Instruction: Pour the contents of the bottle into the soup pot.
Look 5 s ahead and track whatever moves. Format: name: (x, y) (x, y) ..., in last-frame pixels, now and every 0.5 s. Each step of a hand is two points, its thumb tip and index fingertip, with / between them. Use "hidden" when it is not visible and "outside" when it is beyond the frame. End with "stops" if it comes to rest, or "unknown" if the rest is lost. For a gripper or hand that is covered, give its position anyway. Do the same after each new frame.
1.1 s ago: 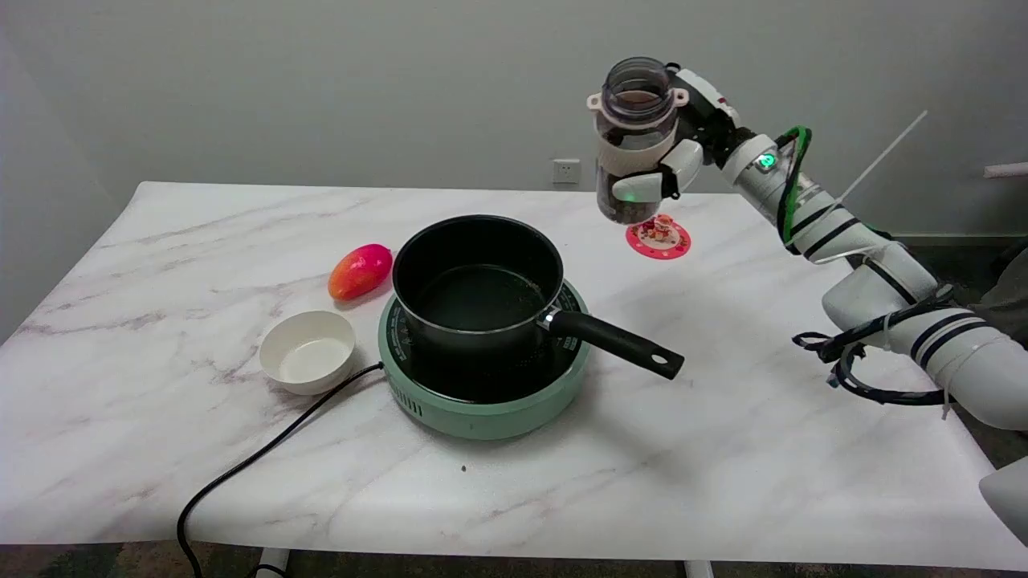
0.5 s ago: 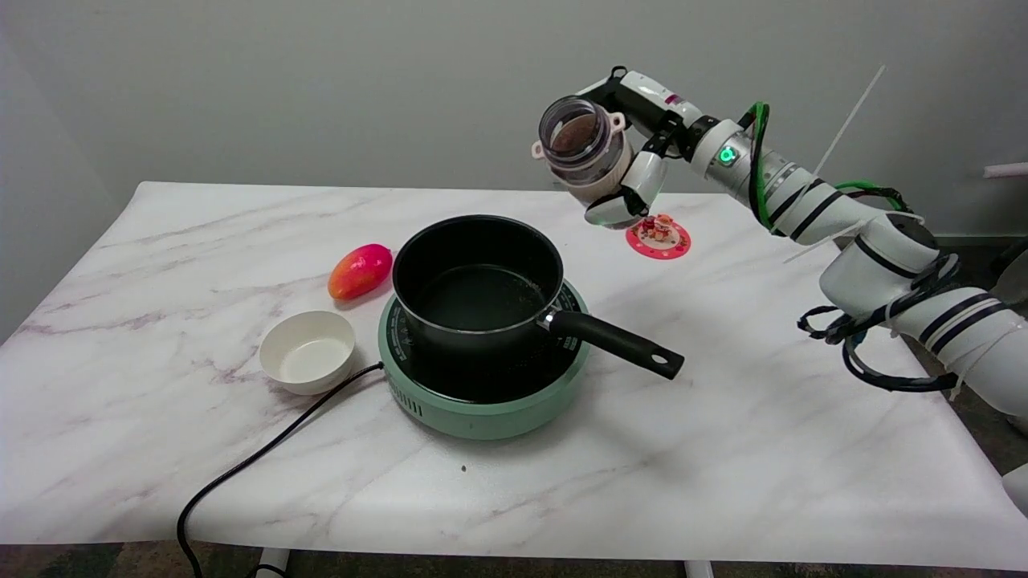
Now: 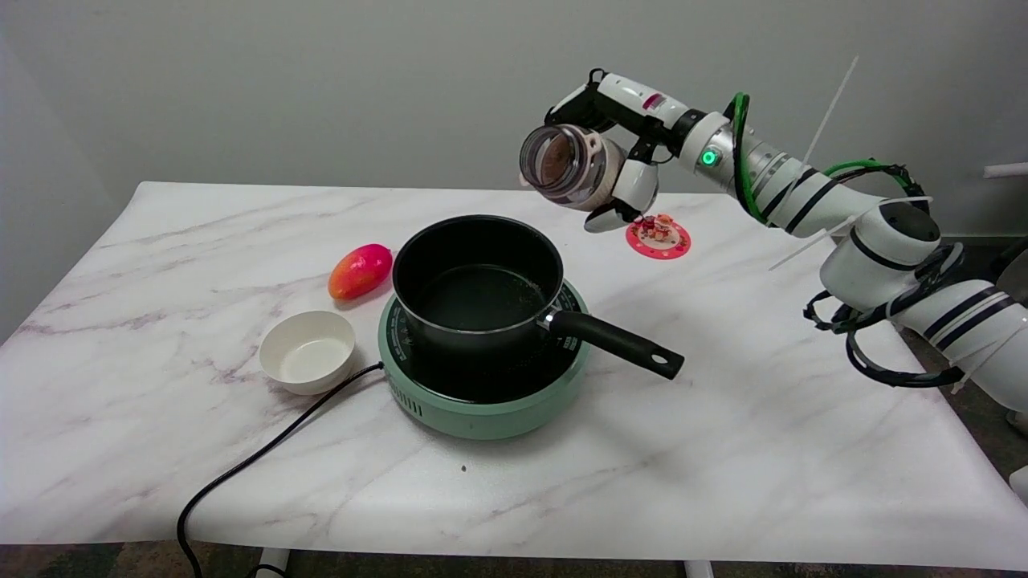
clear bottle with beige sleeve: (586, 170) (580, 174) (568, 180) (547, 188) (531, 189) (529, 184) (541, 176) (555, 166) (564, 162) (561, 149) (558, 138)
white five-fingered robot hand: (588, 226)/(545, 136) (590, 228)/(538, 147) (587, 232)/(527, 159) (573, 235)/(507, 170) (559, 232)/(490, 171) (558, 224)/(488, 167) (569, 215)/(497, 159) (580, 212)/(508, 153) (586, 210)/(512, 152) (583, 198)/(508, 141) (580, 190)/(503, 132)

